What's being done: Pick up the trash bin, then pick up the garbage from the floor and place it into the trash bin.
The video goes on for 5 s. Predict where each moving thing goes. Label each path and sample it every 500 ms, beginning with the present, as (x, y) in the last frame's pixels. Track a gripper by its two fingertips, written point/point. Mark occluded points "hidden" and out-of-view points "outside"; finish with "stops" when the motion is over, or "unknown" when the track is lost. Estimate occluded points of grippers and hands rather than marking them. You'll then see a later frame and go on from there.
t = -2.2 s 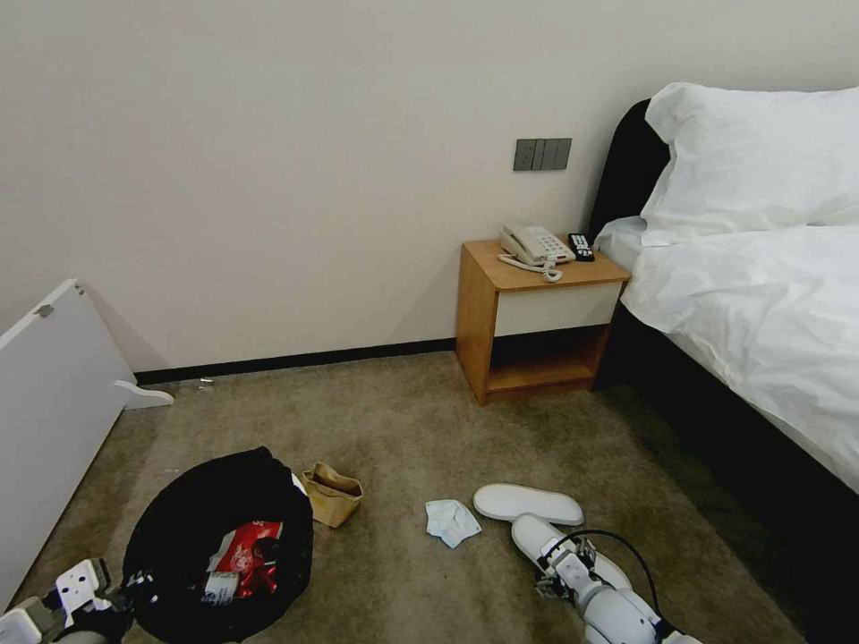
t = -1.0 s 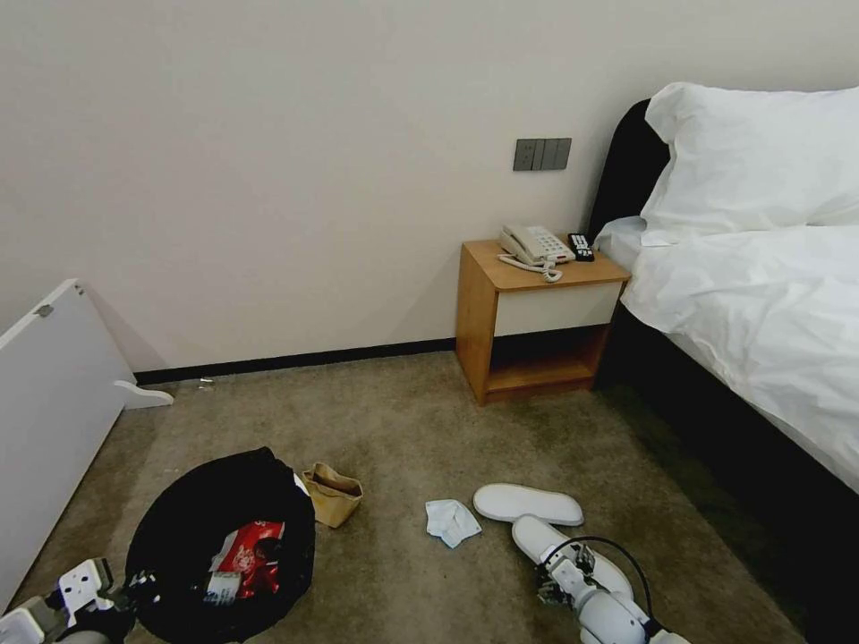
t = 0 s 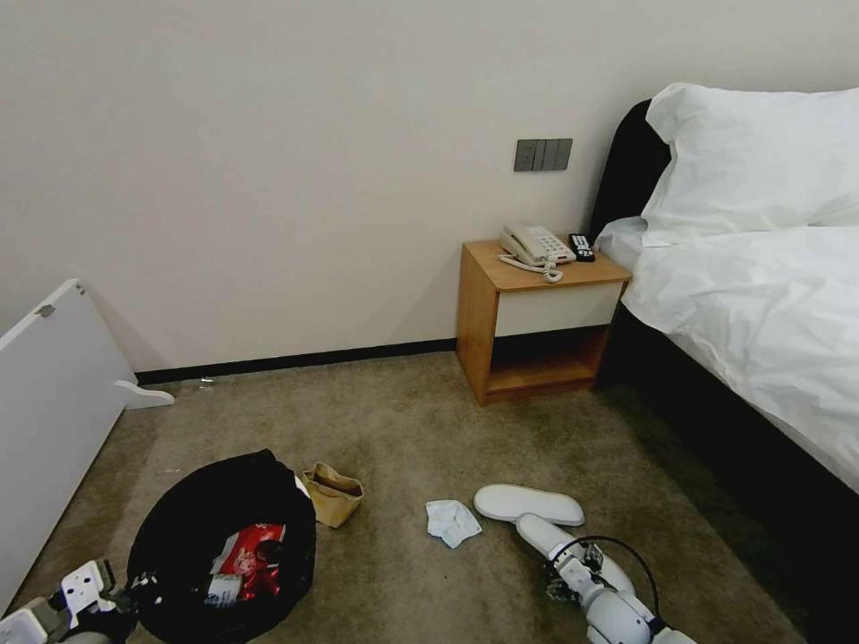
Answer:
trash bin with black liner: (224, 550) (226, 551) (228, 551) (231, 550) (238, 547) (238, 546) (231, 531) (243, 526) (250, 524) (256, 522) (258, 522)
white slipper: (574, 557) (574, 557) (574, 557) (570, 554) (564, 531) (548, 482) (510, 393) (421, 323) (326, 363) (230, 403) (222, 434)
robot's left gripper: (153, 569)/(155, 568) (157, 571)/(158, 570) (159, 570)/(160, 569) (163, 568)/(164, 567) (170, 564)/(171, 563) (167, 563)/(169, 562) (162, 549)/(163, 548) (174, 538)/(175, 537) (185, 534)/(186, 533) (190, 532)/(192, 531) (191, 530)/(193, 529)
robot's right gripper: (585, 548)/(552, 580) (593, 548)/(560, 579) (586, 551)/(565, 571) (574, 553)/(571, 556) (567, 526)/(566, 527) (557, 494)/(556, 495) (517, 389)/(515, 390) (423, 321)/(421, 322) (318, 341)/(317, 342) (223, 394)/(222, 396) (214, 435)/(213, 437)

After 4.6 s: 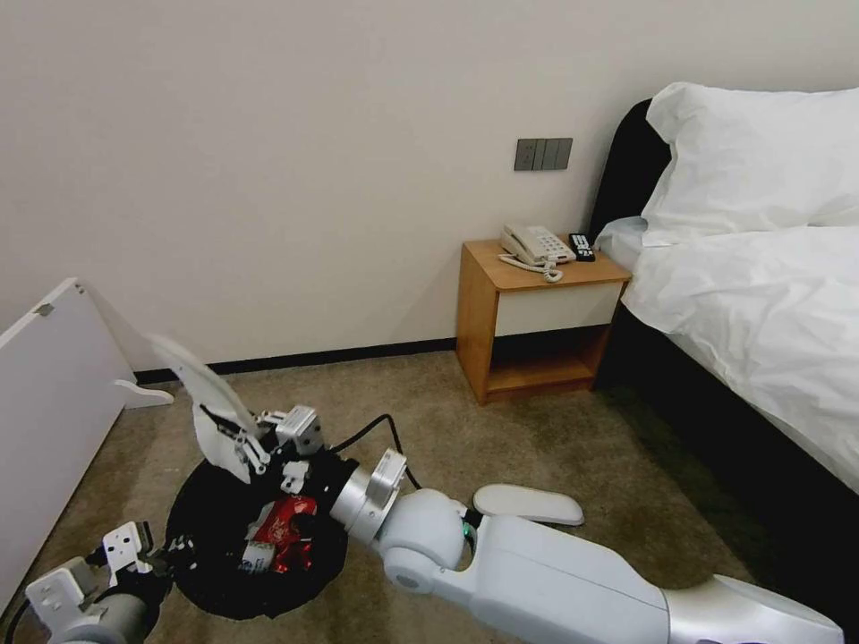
white slipper: (211, 411) (225, 439) (239, 468) (248, 477) (253, 485) (260, 488) (278, 493) (286, 497) (291, 509) (295, 515) (292, 516)
robot's right gripper: (214, 406)/(212, 408) (219, 442)/(218, 444) (236, 462)/(235, 464) (246, 471)/(245, 472) (253, 478)/(251, 480) (265, 469)/(246, 491) (281, 453)/(237, 504) (284, 434)/(234, 490) (286, 387)/(233, 440) (294, 349)/(236, 400) (322, 307)/(262, 350)

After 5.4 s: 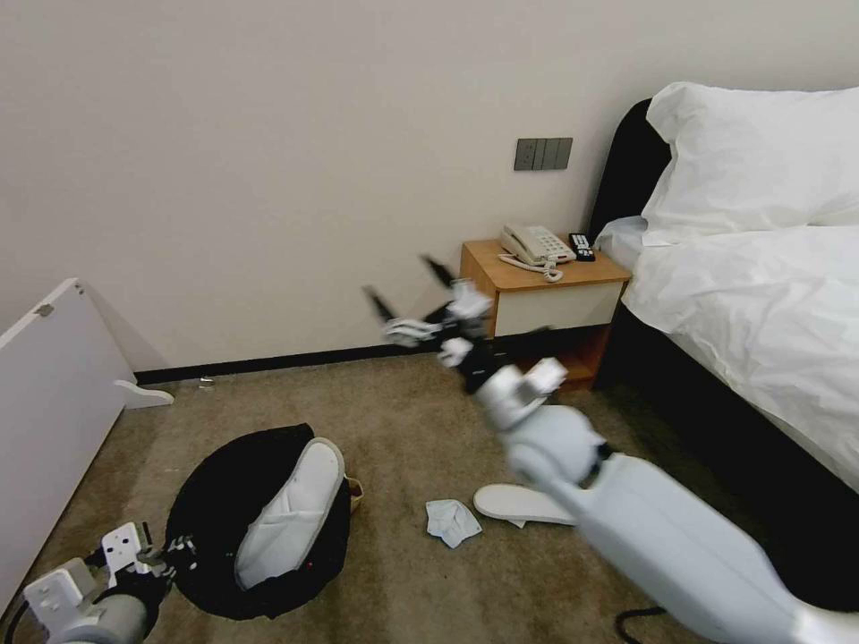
trash bin with black liner: (259, 523) (227, 533) (203, 542) (202, 543) (204, 543) (203, 545) (199, 544) (195, 543) (192, 542) (193, 545) (200, 546)
white slipper: (290, 517) (263, 526) (242, 535) stops
white slipper: (528, 504) (528, 504) (528, 504) (534, 508) (540, 510) (542, 510) (547, 527) (552, 541) stops
robot's left gripper: (189, 532)/(190, 531) (154, 546)/(156, 545) (125, 560)/(127, 558) (129, 561)/(131, 560) (127, 563)/(129, 562) (126, 564)/(128, 563) stops
robot's right gripper: (438, 259)/(381, 290) (585, 248)/(522, 261) (685, 273)/(609, 280) (697, 326)/(618, 331) (688, 333)/(610, 339) (685, 335)/(608, 342) (680, 336)/(604, 344) (671, 338)/(596, 346) (667, 336)/(592, 347) (639, 391)/(574, 412) (600, 441)/(549, 469)

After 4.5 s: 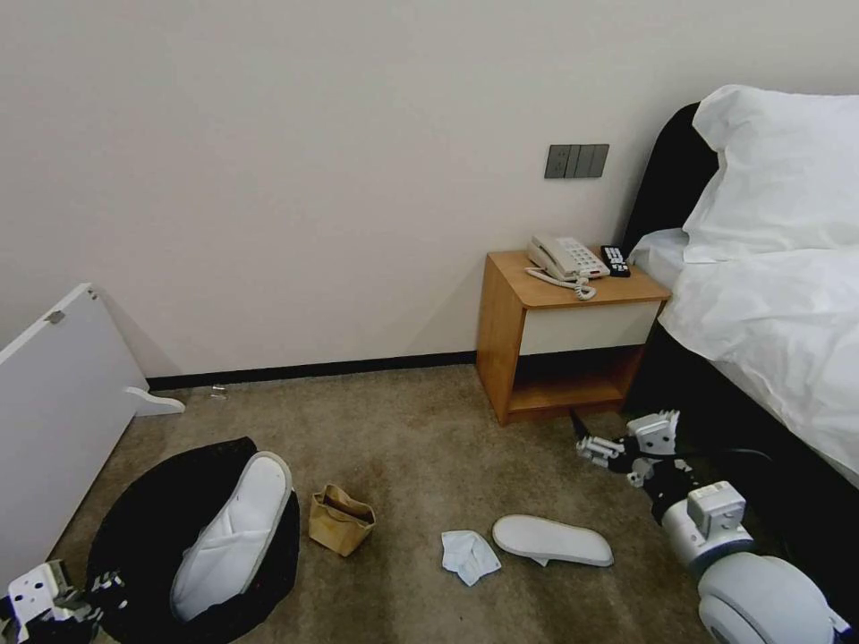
trash bin with black liner: (193, 545) (200, 546) (212, 547) (227, 548) (228, 550) (227, 552) (225, 554) stops
white slipper: (232, 538) (238, 540) (247, 542) (259, 543) (260, 545) (259, 546) (257, 548) stops
robot's left gripper: (116, 566)/(118, 565) (120, 566)/(122, 565) (139, 562)/(140, 561) (156, 564)/(157, 563) (158, 566)/(160, 565) (157, 567)/(159, 566) (154, 573)/(155, 572) (151, 574)/(152, 573) (152, 576)/(154, 575) stops
robot's right gripper: (639, 391)/(574, 412) (600, 441)/(549, 469) (614, 503)/(578, 545) (620, 512)/(582, 549) (587, 512)/(550, 544) (582, 529)/(547, 564) (578, 527)/(545, 561) (569, 527)/(537, 561) stops

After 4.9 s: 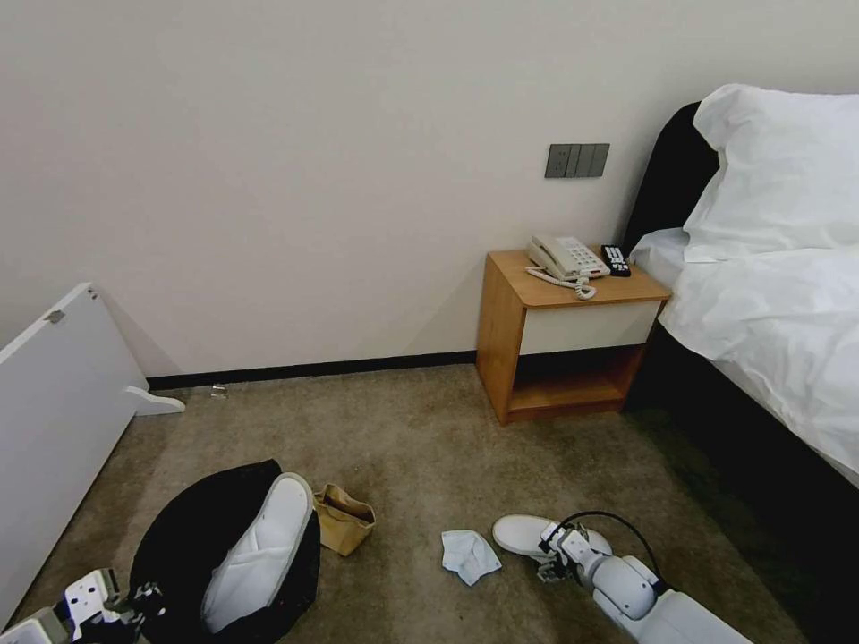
trash bin with black liner: (225, 561) (225, 562) (227, 562) (232, 562) (235, 559) (229, 548) (213, 530) (216, 524) (220, 518) (225, 519) (230, 519)
white slipper: (258, 554) (257, 555) (258, 554) (263, 553) (265, 551) (261, 541) (250, 522) (254, 516) (258, 510) (261, 510) (265, 510)
white slipper: (552, 541) (551, 539) (550, 536) (550, 535) (548, 529) (540, 494) (515, 422) (430, 353) (346, 284) (280, 328) (213, 371)
robot's left gripper: (154, 579)/(156, 578) (152, 581)/(154, 580) (154, 579)/(156, 578) (163, 577)/(165, 576) (165, 577)/(167, 576) (160, 568)/(161, 567) (137, 547)/(138, 546) (131, 536)/(132, 535) (146, 533)/(148, 531) (157, 530)/(159, 529) (160, 531)/(161, 530)
robot's right gripper: (565, 529)/(536, 562) (562, 516)/(533, 549) (553, 517)/(532, 541) (538, 526)/(532, 534) (537, 525)/(536, 526) (530, 487)/(530, 488) (523, 409)/(523, 409) (478, 317)/(477, 318) (354, 281)/(353, 281) (270, 291)/(269, 291) (213, 360)/(212, 361)

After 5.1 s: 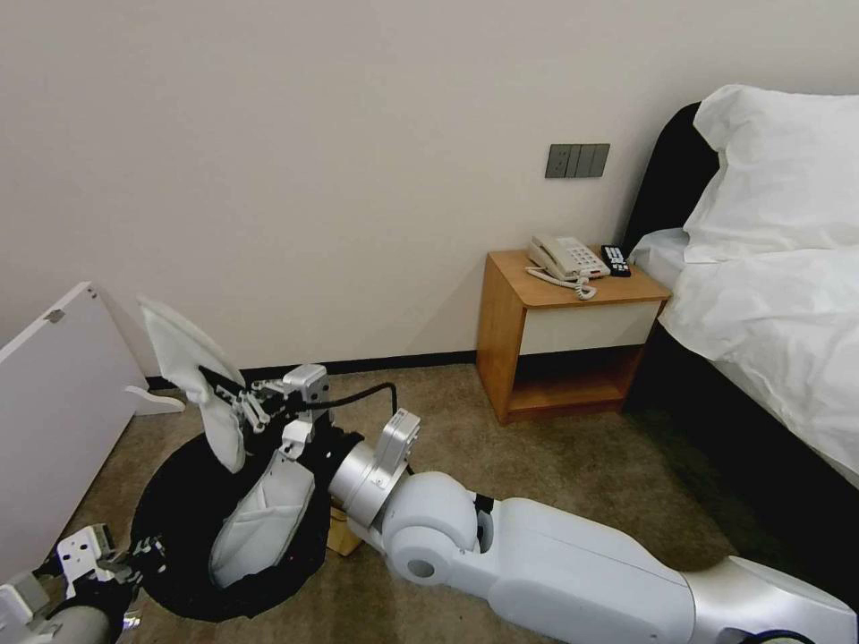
trash bin with black liner: (231, 519) (230, 517) (230, 515) (230, 515) (230, 518) (228, 519) (229, 520) (229, 520) (213, 526) (187, 535) (188, 540)
white slipper: (266, 510) (264, 509) (262, 507) (262, 509) (263, 511) (268, 510) (270, 511) (272, 512) (258, 518) (234, 527) (236, 532)
white slipper: (200, 380) (207, 420) (215, 460) (221, 474) (225, 483) (231, 480) (232, 488) (234, 495) (220, 504) (196, 515) (197, 521)
robot's left gripper: (160, 531)/(161, 530) (157, 529)/(159, 528) (155, 526)/(157, 525) (157, 525)/(159, 525) (158, 528)/(159, 527) (157, 531)/(158, 530) (157, 533)/(159, 532) (158, 532)/(159, 531) (139, 543)/(141, 541) (110, 556)/(112, 554) (110, 560)/(112, 559)
robot's right gripper: (211, 367)/(209, 368) (213, 414)/(212, 415) (223, 448)/(222, 449) (227, 467)/(225, 468) (235, 472)/(226, 479) (256, 450)/(211, 482) (265, 416)/(202, 459) (281, 381)/(218, 421) (366, 281)/(306, 307) (513, 226)/(454, 239) (610, 282)/(542, 294)

